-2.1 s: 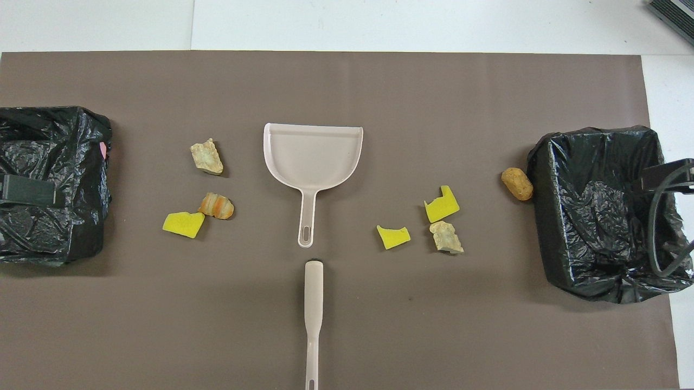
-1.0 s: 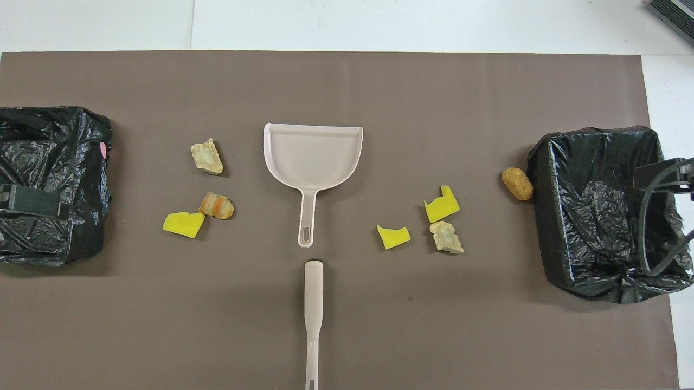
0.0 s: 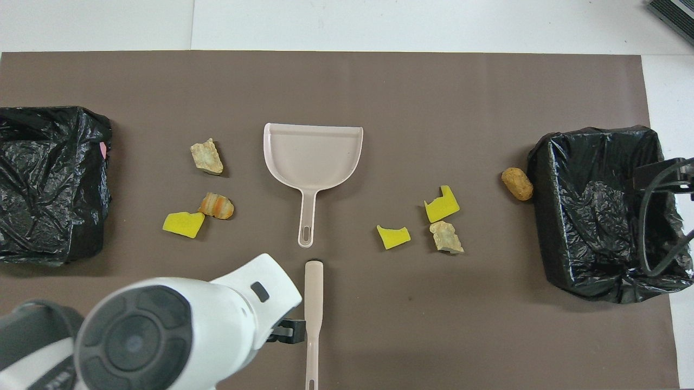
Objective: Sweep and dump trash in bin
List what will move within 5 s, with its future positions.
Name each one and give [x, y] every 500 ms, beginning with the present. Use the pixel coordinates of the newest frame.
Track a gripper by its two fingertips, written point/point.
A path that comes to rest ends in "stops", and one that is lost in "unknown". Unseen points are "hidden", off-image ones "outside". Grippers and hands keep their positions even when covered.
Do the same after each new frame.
pale pink hand brush: [313, 322] [313, 322] [313, 322] [313, 322] [313, 322] [313, 322] [308, 323] [255, 306] [153, 234] [131, 210] [115, 196]
robot's left gripper: [283, 324]/[226, 318] [326, 340]/[281, 336] [328, 349]/[286, 345] [333, 360]/[292, 355] [331, 367]/[289, 361] [325, 367]/[293, 362] [312, 369]/[300, 368] [267, 363]/[254, 362] [154, 291]/[138, 290] [104, 234]/[91, 233] [109, 239]/[95, 238]
robot's right gripper: outside/[632, 187] outside/[632, 187] outside/[632, 187] outside/[635, 187] outside/[637, 188] [683, 184]/[622, 181] [633, 172]/[577, 172] [599, 169]/[546, 170] [518, 161]/[470, 158] [389, 179]/[346, 173] [332, 206]/[293, 201]

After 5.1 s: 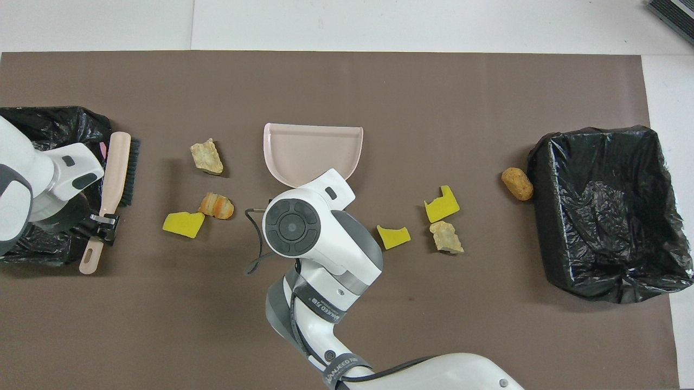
pale pink dustpan: [312, 166] [313, 165] [318, 166] [320, 170] [320, 165] [331, 176] [339, 189] [337, 195] [333, 195] stops
pale pink hand brush: [113, 194] [114, 196] [115, 200] [115, 214] [119, 222] [128, 229] [148, 233] [186, 231] [215, 232] [212, 233] [202, 236]
orange striped bread piece: [217, 206] [217, 206] [217, 206] [217, 206] [217, 206] [217, 206] [221, 204] [231, 201] [239, 201] [247, 204] [249, 205]
yellow sponge scrap: [183, 224] [183, 224] [183, 224] [183, 224] [183, 224] [183, 224] [191, 224] [219, 225] [250, 227] [262, 229] [262, 231]
robot's left gripper: [108, 239]/[95, 238] [109, 242]/[96, 241] [110, 243]/[97, 243] [117, 256]/[103, 257] [122, 264]/[109, 265] [134, 265]/[121, 267] [152, 273]/[139, 275] [196, 268]/[185, 271] [240, 269]/[228, 272] [215, 265]/[202, 269] [213, 275]/[201, 279]
robot's right gripper: [330, 208]/[290, 204] [319, 217]/[293, 215] [319, 216]/[306, 215] [327, 221]/[313, 221] [356, 204]/[344, 212] [396, 196]/[390, 209] [393, 191]/[390, 205] [397, 180]/[399, 193] [391, 175]/[393, 188] [391, 175]/[393, 188] [389, 181]/[390, 194]

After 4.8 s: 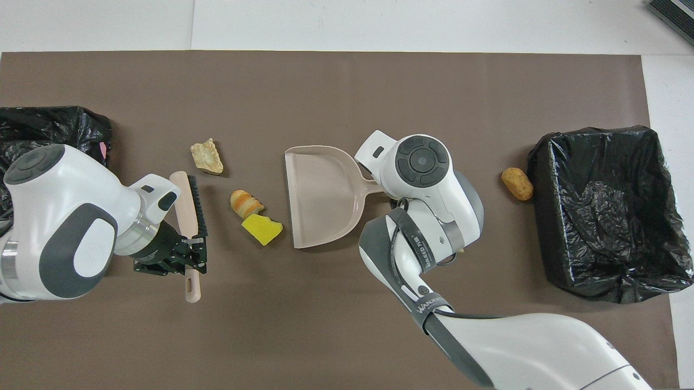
pale pink dustpan: [332, 195] [323, 204] [321, 206] [321, 206] [321, 206] [321, 206] [321, 206] [321, 203] [322, 202] [351, 181] [419, 162]
pale pink hand brush: [190, 229] [229, 252] [254, 253] [234, 225] [158, 182] [160, 168] [183, 198] [237, 241] [235, 255] [193, 252] [244, 272]
beige food chunk: [207, 157] [207, 157] [207, 157] [207, 157] [207, 157] [207, 157] [223, 168] [282, 180] [293, 173] [322, 150] [385, 129]
orange striped bread piece: [247, 204] [252, 209] [275, 210] [298, 203] [298, 203] [298, 203] [298, 202] [301, 198] [305, 198] [334, 177] [398, 159]
yellow sponge scrap: [262, 229] [261, 235] [289, 239] [300, 235] [300, 235] [300, 235] [300, 235] [299, 232] [300, 231] [326, 212] [392, 196]
robot's left gripper: [202, 267]/[190, 271] [240, 289]/[228, 291] [265, 291]/[254, 293] [271, 278]/[259, 280] [159, 227]/[146, 228] [144, 203]/[132, 200] [168, 237]/[158, 233] [225, 279]/[215, 274] [217, 295]/[206, 290] [159, 303]/[145, 300] [246, 316]/[231, 316]
robot's right gripper: [391, 177]/[393, 189] [383, 192]/[384, 205] [381, 194]/[381, 207] [381, 194]/[381, 207] [381, 194]/[381, 207] [381, 194]/[381, 207] [381, 194]/[381, 207] [382, 193]/[382, 206] [382, 193]/[382, 206] [402, 176]/[401, 190] [481, 158]/[480, 174]

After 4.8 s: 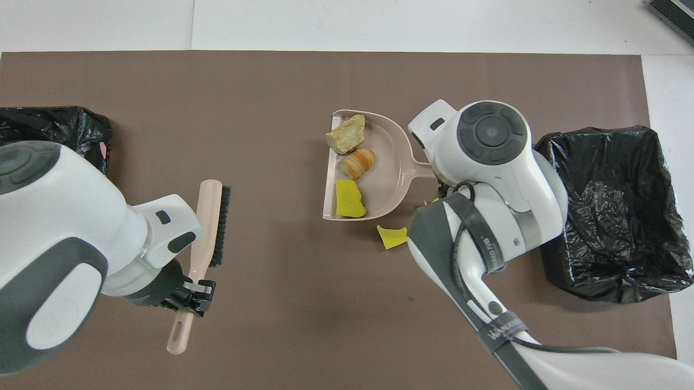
pale pink dustpan: [376, 167] [470, 157] [598, 166] [676, 198] [689, 207] [690, 191] hidden hidden [657, 191] [576, 155] [492, 120]
pale pink hand brush: [203, 257] [294, 290] [321, 297] stops
beige food chunk: [346, 134] [433, 124] [554, 132] [623, 167] [592, 193] [580, 205] [578, 207] [578, 207] [578, 207] hidden [578, 207]
orange striped bread piece: [358, 164] [446, 154] [566, 163] [642, 193] [617, 198] [600, 200] [596, 200] [596, 200] [596, 200] hidden hidden
yellow sponge scrap: [349, 199] [442, 193] [567, 203] [650, 233] [630, 237] [640, 240] [643, 241] [643, 241] [643, 241] [643, 241] hidden
robot's left gripper: [196, 308]/[181, 307] [300, 331]/[287, 332] [330, 335]/[318, 336] [332, 336]/[321, 338] [337, 323]/[305, 330] [313, 285]/[271, 298] [253, 261]/[207, 273] [200, 254]/[156, 255] [119, 245]/[67, 243] [67, 208]/[6, 204] [68, 206]/[7, 202]
robot's right gripper: [442, 164]/[441, 179] [545, 151]/[544, 167] [687, 158]/[687, 175] outside outside outside outside outside outside [669, 156]/[663, 173] [554, 170]/[541, 181]

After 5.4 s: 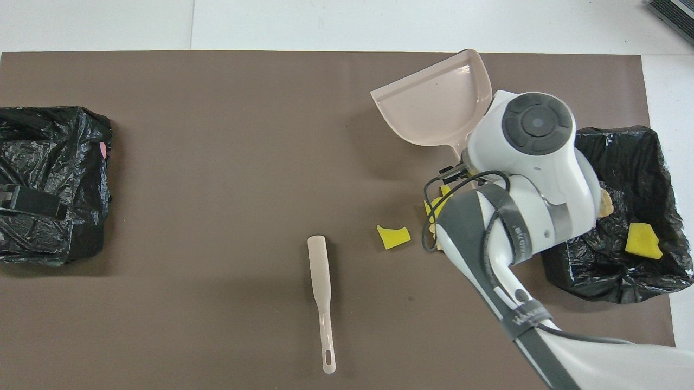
pale pink dustpan: [440, 107] [375, 103] [334, 116] [323, 128] stops
pale pink hand brush: [322, 299] [322, 299] [322, 299] [322, 299] [322, 299] [322, 299] [322, 299] [322, 299] [322, 299] [329, 299] [381, 289]
robot's left gripper: [59, 211]/outside [49, 210]/outside [46, 206]/outside [47, 206]/outside [47, 206]/outside [47, 206]/outside [47, 206]/outside [48, 206]/outside [101, 187]/[36, 181] [242, 138]/[190, 139] [312, 140]/[269, 144]
robot's right gripper: [479, 165]/[465, 171] [391, 163]/[378, 165] [342, 174]/[329, 173] [340, 173]/[306, 172] [365, 185]/[321, 182] [368, 242]/[323, 237] [363, 283]/[320, 279] [350, 308]/[309, 305] [339, 323]/[309, 322] [336, 325]/[325, 325] [386, 324]/[374, 323]

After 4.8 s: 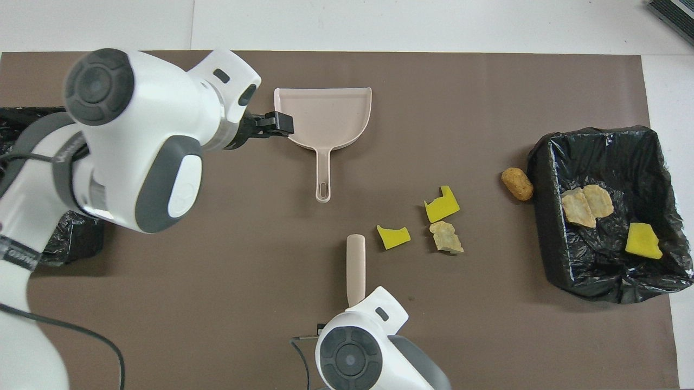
pale pink dustpan: [323, 128] [323, 128] [323, 128] [325, 128] [315, 124] [280, 148] [259, 215] [257, 241] [257, 243] [260, 244] [264, 244]
pale pink hand brush: [356, 299] [437, 268] [516, 225] [514, 206] [487, 205] [500, 199] [525, 198] [460, 209] [487, 198] [509, 208] [466, 218]
notched yellow sponge scrap: [441, 205] [441, 205] [441, 205] [441, 205] [441, 205] [441, 205] [441, 205] [425, 207] [417, 208] [416, 208] [408, 208]
golden brown nugget: [517, 183] [517, 183] hidden [518, 180] [517, 181] hidden [516, 182] hidden [481, 190] [483, 190] [445, 204]
robot's left gripper: [291, 131]/[245, 136] [331, 156]/[290, 158] [341, 177]/[302, 174] [327, 178]/[310, 176] [297, 174]/[284, 167] [208, 188]/[199, 175] [186, 247]/[182, 232] [184, 263]/[182, 249] [185, 265]/[183, 250] [189, 266]/[186, 251] [194, 267]/[191, 252]
robot's right gripper: [365, 327]/[353, 326] [440, 298]/[428, 296] [527, 248]/[514, 248] [529, 222]/[517, 223] [476, 232]/[464, 233] [546, 211]/[533, 213] [544, 217]/[532, 219] [471, 229]/[460, 232] [500, 218]/[487, 220] [527, 227]/[516, 229] [483, 239]/[472, 242]

